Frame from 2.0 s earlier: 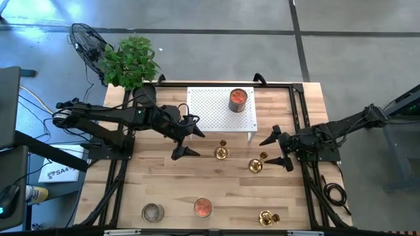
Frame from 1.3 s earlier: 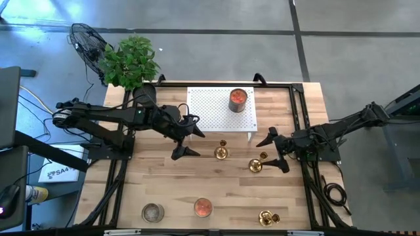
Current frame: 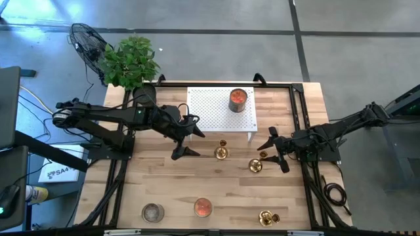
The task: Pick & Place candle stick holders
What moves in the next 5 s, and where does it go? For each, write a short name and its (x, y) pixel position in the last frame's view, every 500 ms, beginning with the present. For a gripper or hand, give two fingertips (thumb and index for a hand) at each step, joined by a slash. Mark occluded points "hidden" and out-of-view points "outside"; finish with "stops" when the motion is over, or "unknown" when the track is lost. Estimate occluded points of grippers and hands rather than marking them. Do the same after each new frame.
brass candlestick holder: (257, 163) (257, 161) (251, 160) (244, 159) (232, 157) (216, 154) (210, 154) (210, 155) (210, 156) stops
robot's left gripper: (205, 137)/(200, 155) (205, 137)/(200, 155) (205, 137)/(200, 155) (205, 138)/(201, 156) (211, 138)/(206, 156) (212, 144)/(206, 161) (213, 151)/(203, 167) (215, 152)/(204, 168) (213, 154)/(208, 163) (215, 156)/(213, 160) (215, 159)/(215, 160)
robot's right gripper: (259, 159)/(257, 150) (258, 154)/(257, 150) (257, 155)/(256, 150) (256, 156)/(254, 151) (230, 158)/(228, 153) (212, 155)/(210, 150) stops

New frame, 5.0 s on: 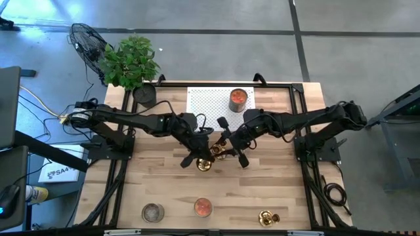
brass candlestick holder: (208, 159) (209, 158) (208, 158) (205, 151) (198, 126) (195, 93) (201, 92) stops
robot's left gripper: (215, 159)/(215, 160) (215, 159)/(215, 160) (215, 160)/(215, 160) (214, 156)/(214, 156) (202, 125)/(202, 126) (200, 88)/(200, 89) (208, 90)/(208, 90) stops
robot's right gripper: (213, 156)/(210, 151) (211, 155)/(208, 147) (213, 159)/(207, 144) (224, 158)/(221, 141) (232, 156)/(232, 139) (231, 147)/(235, 131) stops

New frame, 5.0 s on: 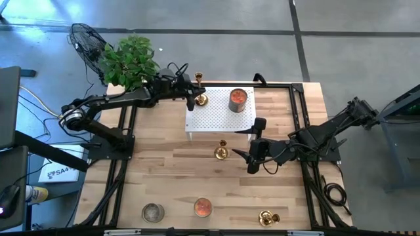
robot's left gripper: (205, 89)/(205, 90) (204, 87)/(206, 93) (200, 88)/(203, 96) (193, 107)/(192, 115) (186, 125)/(183, 132) (184, 138)/(182, 146) (165, 144)/(163, 155) (154, 148)/(154, 158) (156, 148)/(156, 158) (156, 148)/(155, 158) (156, 151)/(155, 162)
robot's right gripper: (232, 149)/(235, 133) (232, 151)/(234, 134) (233, 150)/(235, 134) (233, 150)/(235, 134) (233, 150)/(235, 134) (233, 151)/(235, 134) (234, 151)/(236, 135) (230, 150)/(232, 134) (227, 154)/(228, 138) stops

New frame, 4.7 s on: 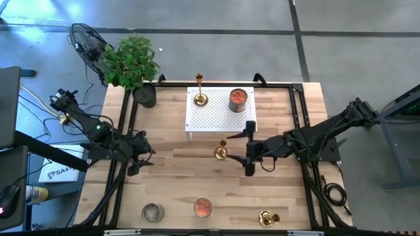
robot's left gripper: (156, 153)/(154, 164) (157, 147)/(157, 159) (157, 145)/(157, 161) (155, 151)/(154, 168) (155, 152)/(154, 169) (154, 156)/(153, 172) (154, 155)/(154, 171) (152, 159)/(153, 174) (151, 164)/(146, 180) (145, 179)/(133, 196) (149, 186)/(137, 203)
robot's right gripper: (226, 155)/(227, 139) (226, 156)/(226, 140) (226, 156)/(226, 140) (226, 156)/(226, 140) (226, 155)/(226, 139) (225, 155)/(225, 138) (225, 156)/(225, 139) (226, 159)/(226, 142) (227, 162)/(228, 145) (223, 167)/(223, 150) (223, 169)/(224, 152)

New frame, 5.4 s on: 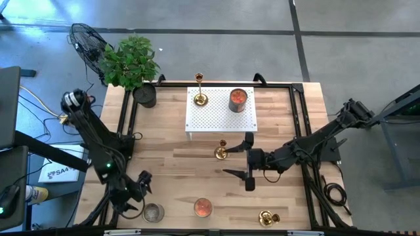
metal can with grey top: (153, 213) (153, 213) (153, 213) (154, 213) (156, 212) (155, 214) (155, 216) (155, 218) (154, 221) (156, 218) (163, 206)
hand on the left: outside outside outside outside outside outside outside outside (388, 41)/(388, 45) (403, 85)/(398, 90) (398, 111)/(393, 115)
robot's left gripper: (151, 193)/(138, 210) (153, 196)/(141, 212) (154, 204)/(141, 220) (156, 203)/(143, 219) (158, 202)/(145, 219) (159, 206)/(146, 222) (159, 207)/(145, 223) (159, 212)/(145, 227) (158, 214)/(145, 227) (158, 212)/(146, 225) (167, 198)/(158, 213)
robot's right gripper: (223, 169)/(224, 152) (225, 173)/(225, 156) (226, 174)/(226, 156) (225, 174)/(225, 157) (225, 175)/(225, 158) (225, 175)/(225, 157) (225, 175)/(225, 157) (225, 175)/(225, 157) (224, 175)/(224, 158) (223, 176)/(223, 159) (226, 184)/(225, 166)

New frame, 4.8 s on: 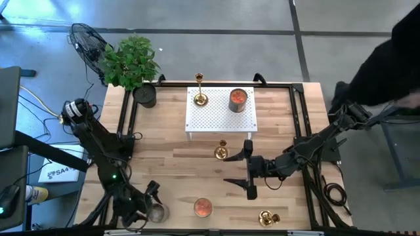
metal can with grey top: (157, 213) (172, 197) (186, 182) (192, 173) (194, 172) (194, 172) (199, 172) (205, 168) (208, 171) stops
hand on the left: (398, 101)/(395, 105) (398, 127)/(389, 131) outside outside outside outside outside outside outside outside outside
robot's left gripper: (162, 205)/(151, 219) (174, 188)/(167, 204) (187, 172)/(180, 191) (193, 163)/(187, 181) (195, 162)/(189, 181) (195, 162)/(189, 180) (199, 162)/(192, 181) (205, 159)/(199, 177) (209, 158)/(202, 176) (214, 161)/(206, 179) (215, 161)/(207, 178)
robot's right gripper: (224, 179)/(223, 162) (229, 190)/(227, 171) (227, 185)/(226, 167) (229, 190)/(226, 172) (229, 190)/(226, 172) (226, 180)/(225, 162) (223, 165)/(226, 149) (221, 175)/(221, 158) (218, 176)/(216, 159) stops

